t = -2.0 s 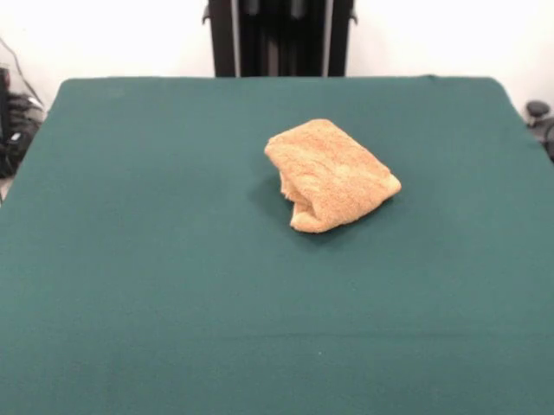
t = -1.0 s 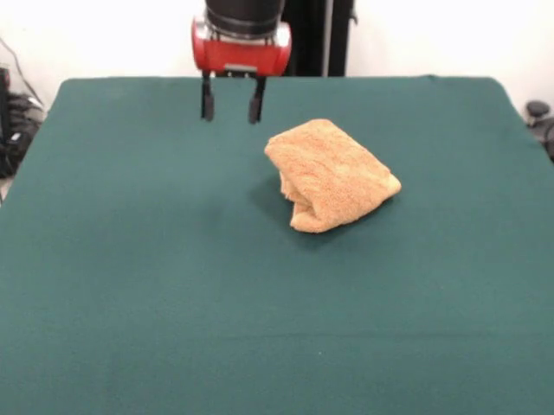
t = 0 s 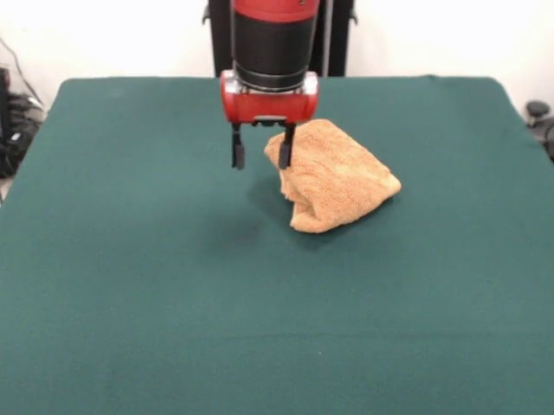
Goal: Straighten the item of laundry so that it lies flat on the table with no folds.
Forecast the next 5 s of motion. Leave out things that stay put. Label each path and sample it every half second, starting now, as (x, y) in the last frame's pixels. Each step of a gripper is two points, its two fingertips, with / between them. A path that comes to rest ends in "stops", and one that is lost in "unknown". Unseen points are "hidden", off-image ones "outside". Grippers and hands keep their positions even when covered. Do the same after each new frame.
orange towel: (330, 175) (330, 175) (332, 176) (341, 177) (346, 180) stops
gripper: (283, 175)/(249, 175) (302, 198)/(267, 200) (360, 201)/(326, 207) (404, 201)/(371, 209) (420, 214)/(385, 222) (413, 233)/(378, 239) (399, 252)/(364, 256) (395, 254)/(361, 256) (380, 248)/(347, 248) (388, 231)/(356, 232) (387, 197)/(354, 199)

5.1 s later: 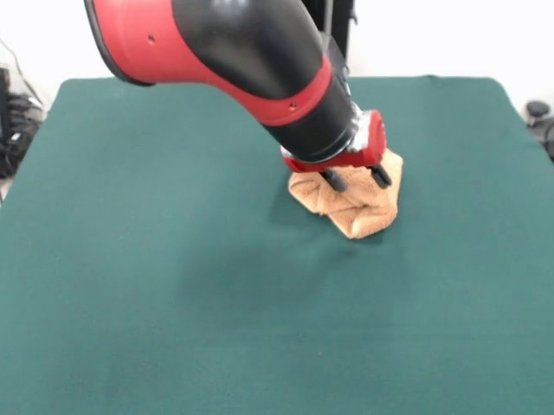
gripper: (387, 194)/(354, 196) (384, 187)/(351, 189) (376, 194)/(343, 196) (340, 223)/(340, 223) (350, 220)/(350, 220) (344, 220)/(344, 220) (344, 212)/(344, 212) (343, 183)/(322, 183) (356, 152)/(323, 152) (376, 124)/(345, 125) (412, 99)/(378, 101)

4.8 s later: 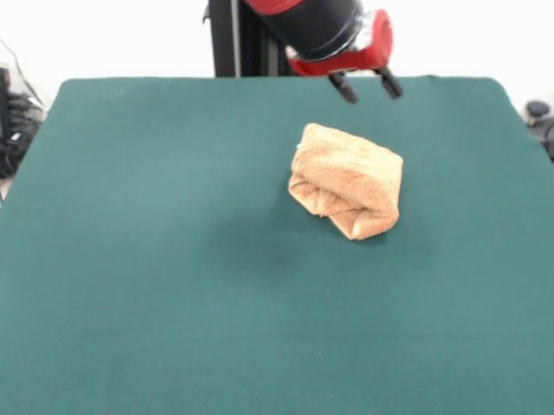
orange towel: (346, 180) (346, 180) (343, 183) (339, 187) (338, 189) (340, 190) (346, 185) (361, 160) (369, 151) (366, 163) (366, 163)
gripper: (401, 100)/(368, 103) (408, 124)/(374, 124) (387, 171)/(355, 168) (363, 199)/(331, 196) (360, 199)/(330, 196) (348, 199)/(348, 199) (350, 197)/(350, 197) (373, 147)/(373, 147) (390, 104)/(390, 104) (406, 91)/(406, 91) (383, 114)/(383, 114)

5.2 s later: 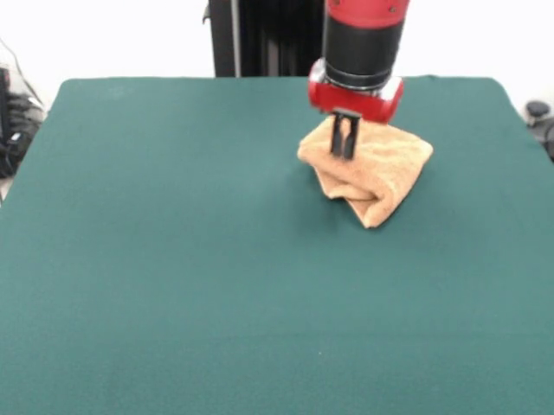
orange towel: (365, 163) (366, 163) (366, 163) (366, 163) (366, 163) (383, 157) (403, 145) (406, 143) (407, 142) (403, 141) (384, 141)
gripper: (344, 168)/(344, 168) (298, 201)/(298, 201) (239, 214)/(215, 207) (249, 210)/(233, 204) (279, 206)/(266, 200) (364, 169)/(348, 165) (397, 144)/(380, 143) (393, 137)/(393, 137) (395, 136)/(395, 136) (374, 134)/(374, 134) (355, 132)/(355, 132)

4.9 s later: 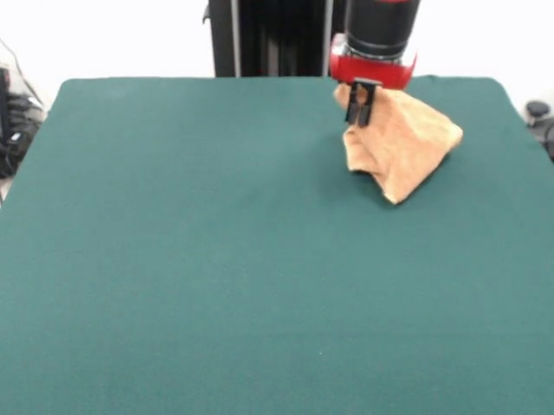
orange towel: (396, 139) (332, 146) (293, 161) (290, 165) (290, 165) (290, 165) (296, 164) (351, 147) (383, 130) (398, 124) (409, 116)
gripper: (360, 131)/(360, 131) (276, 148)/(276, 148) (238, 151)/(238, 151) (225, 149)/(225, 149) (228, 131)/(228, 131) (179, 195)/(179, 195) (249, 192)/(249, 192) (362, 129)/(348, 128) (407, 99)/(386, 101) (425, 92)/(403, 95) (438, 64)/(416, 67)

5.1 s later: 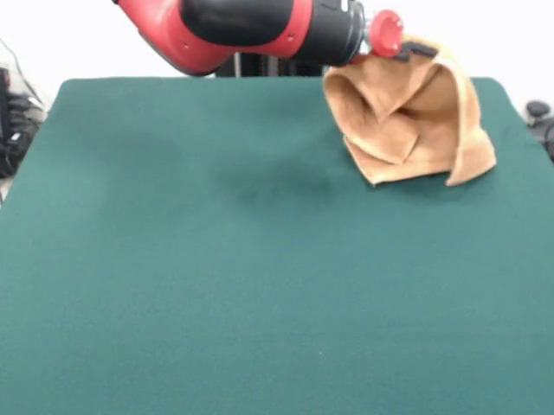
orange towel: (411, 115) (404, 124) (383, 153) (383, 153) (387, 162) (385, 157) stops
gripper: (440, 56)/(419, 59) outside outside (381, 77)/(355, 78) (382, 107)/(353, 106) (292, 139)/(260, 135) (287, 157)/(252, 153) (255, 200)/(226, 199) (276, 204)/(254, 204) (300, 206)/(280, 206) (352, 193)/(333, 193)

